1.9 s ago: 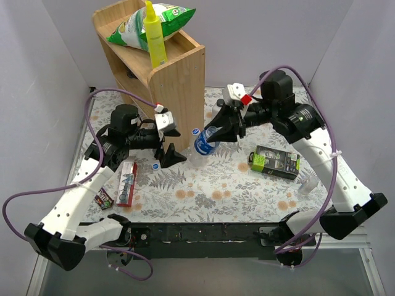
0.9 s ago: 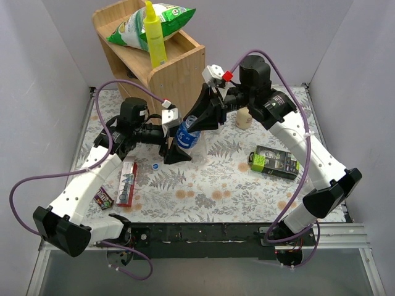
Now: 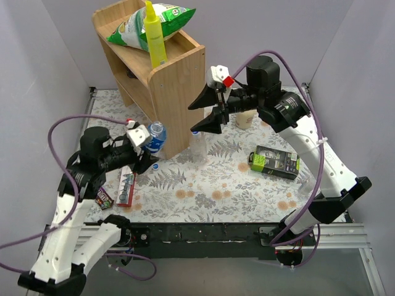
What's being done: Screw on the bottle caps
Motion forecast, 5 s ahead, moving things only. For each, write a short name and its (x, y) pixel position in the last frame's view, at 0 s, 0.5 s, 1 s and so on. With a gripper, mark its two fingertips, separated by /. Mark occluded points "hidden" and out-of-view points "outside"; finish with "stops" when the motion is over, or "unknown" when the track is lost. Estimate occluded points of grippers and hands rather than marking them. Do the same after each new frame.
blue-labelled clear bottle: (152, 144) (109, 121) (89, 112) (92, 115) (99, 118) (103, 120) (107, 124) (110, 127) (111, 128) (113, 129) (123, 136)
robot's left gripper: (152, 147)/(158, 157) (93, 140)/(107, 141) (83, 130)/(97, 128) (93, 134)/(107, 133) (101, 136)/(114, 135) (105, 137)/(118, 137) (110, 140)/(122, 140) (112, 142)/(124, 143) (115, 143)/(126, 144) (116, 144)/(127, 145) (122, 148)/(133, 150)
robot's right gripper: (190, 129)/(187, 109) (158, 156)/(156, 147) (156, 176)/(155, 167) (156, 173)/(155, 163) (155, 172)/(154, 162) (155, 174)/(154, 165) (165, 181)/(164, 176) (182, 190)/(179, 179) (187, 192)/(181, 181) (185, 189)/(181, 181) (186, 188)/(183, 183)

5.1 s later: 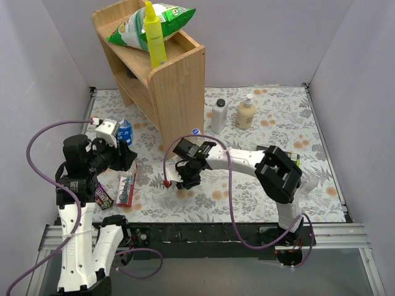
blue-labelled clear bottle: (124, 137) (153, 174) (175, 181) (183, 183) stops
blue and white bottle cap: hidden (205, 155) (187, 163) hidden hidden hidden hidden hidden hidden hidden (188, 170)
robot's left gripper: (126, 150)/(137, 153) (159, 177)/(162, 187) (184, 187)/(183, 198) (190, 184)/(189, 195) (191, 184)/(190, 195) (190, 186)/(189, 196) stops
robot's right gripper: (187, 188)/(184, 182) (202, 162)/(200, 153) (182, 164)/(179, 156) (187, 177)/(183, 170) (186, 177)/(182, 170) (187, 179)/(182, 172) (186, 178)/(183, 171) (186, 179)/(184, 172) (186, 176)/(185, 169) (186, 176)/(185, 169) (184, 182)/(183, 162)

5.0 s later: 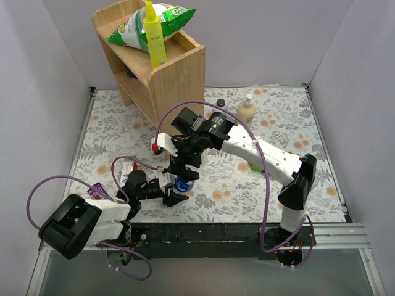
blue-labelled clear bottle: (183, 185) (183, 181) (182, 175) (182, 169) (182, 166) (183, 164) (184, 161) (182, 160) (183, 165) (183, 164) (181, 160)
blue and white bottle cap: (188, 170) hidden (188, 157) (188, 151) (189, 148) (190, 146) (191, 143) (188, 141) (189, 147) (189, 146) (189, 142)
robot's left gripper: (187, 187)/(189, 196) (189, 178)/(190, 188) (187, 176)/(189, 187) (188, 173)/(190, 184) (189, 171)/(191, 182) (190, 169)/(192, 179) (188, 166)/(191, 176) (187, 166)/(190, 175) (187, 172)/(189, 181) (187, 172)/(189, 182) (187, 168)/(189, 177)
robot's right gripper: (184, 181)/(183, 161) (193, 153)/(194, 128) (186, 164)/(181, 139) (182, 168)/(176, 143) (182, 168)/(177, 143) (185, 170)/(181, 145) (189, 168)/(186, 144) (195, 168)/(194, 144) (187, 152)/(186, 128) (181, 165)/(177, 141) (182, 166)/(178, 142)

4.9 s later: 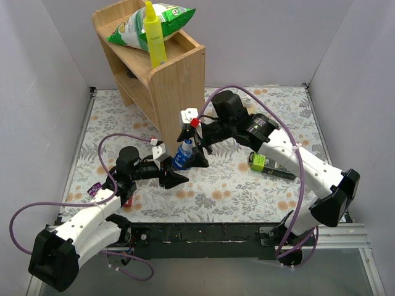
blue-labelled clear bottle: (181, 161) (183, 158) (182, 156) (183, 167) (183, 171) (183, 171) (182, 169) (180, 166) (181, 170) stops
blue and white bottle cap: (188, 142) (193, 141) (192, 138) (196, 153) hidden hidden hidden (192, 152) hidden hidden (191, 158)
robot's left gripper: (186, 169)/(189, 178) (186, 166)/(188, 175) (185, 163)/(187, 173) (182, 173)/(184, 183) (182, 175)/(182, 185) (182, 175)/(182, 186) (180, 175)/(181, 185) (176, 172)/(179, 181) (179, 178)/(179, 188) stops
robot's right gripper: (181, 166)/(177, 142) (186, 165)/(183, 140) (187, 164)/(187, 140) (206, 155)/(205, 131) (208, 165)/(198, 146) (204, 170)/(196, 160) (196, 162)/(193, 155) (189, 153)/(190, 148) (213, 171)/(207, 156) (200, 169)/(192, 157) (197, 168)/(193, 163)

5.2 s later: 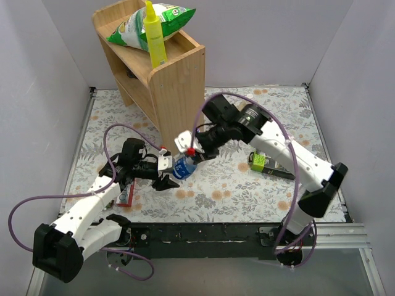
blue-labelled clear bottle: (181, 170) (180, 163) (181, 169) (182, 171) (181, 161) (181, 163) (181, 168) (181, 170) (180, 162) (176, 148) (181, 163)
blue and white bottle cap: (191, 158) (186, 149) hidden hidden hidden hidden hidden (188, 152) (187, 149) hidden (190, 145)
robot's left gripper: (180, 175)/(180, 185) (179, 169)/(182, 179) (181, 179)/(181, 190) (182, 178)/(181, 189) (182, 166)/(186, 175) (183, 175)/(185, 185) (183, 179)/(183, 189) (183, 177)/(183, 188) (182, 169)/(185, 179) (176, 155)/(181, 163) (181, 170)/(183, 180)
robot's right gripper: (192, 162)/(189, 156) (182, 150)/(182, 139) (202, 172)/(193, 154) (192, 169)/(188, 163) (181, 150)/(182, 143) (190, 151)/(187, 132) (186, 158)/(181, 144) (184, 156)/(180, 146) (181, 145)/(181, 139) (179, 126)/(189, 115) (192, 149)/(188, 136)

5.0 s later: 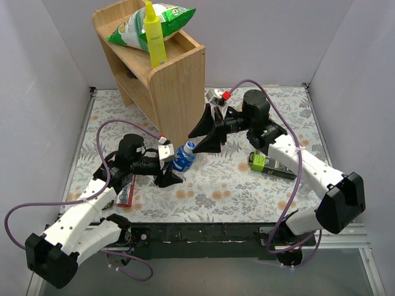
blue-labelled clear bottle: (181, 163) (182, 163) (182, 160) (182, 156) (183, 154) (183, 151) (182, 149) (183, 149) (182, 147) (185, 152) (189, 158)
blue and white bottle cap: (190, 146) (190, 145) (193, 143) (195, 141) (195, 138) (194, 133) (192, 129) hidden hidden hidden hidden
robot's left gripper: (181, 170)/(183, 179) (182, 170)/(184, 180) (181, 166)/(184, 175) (179, 160)/(182, 169) (182, 163)/(185, 172) (184, 160)/(186, 170) (183, 159)/(186, 168) (184, 159)/(187, 168) (183, 156)/(187, 165) (179, 154)/(184, 163) (164, 169)/(172, 190)
robot's right gripper: (192, 149)/(188, 136) (190, 149)/(186, 139) (183, 139)/(183, 134) (190, 136)/(194, 124) (191, 140)/(190, 133) (187, 139)/(187, 133) (183, 137)/(184, 129) (181, 133)/(182, 126) (176, 128)/(178, 124) (170, 126)/(174, 121) (174, 141)/(176, 134)

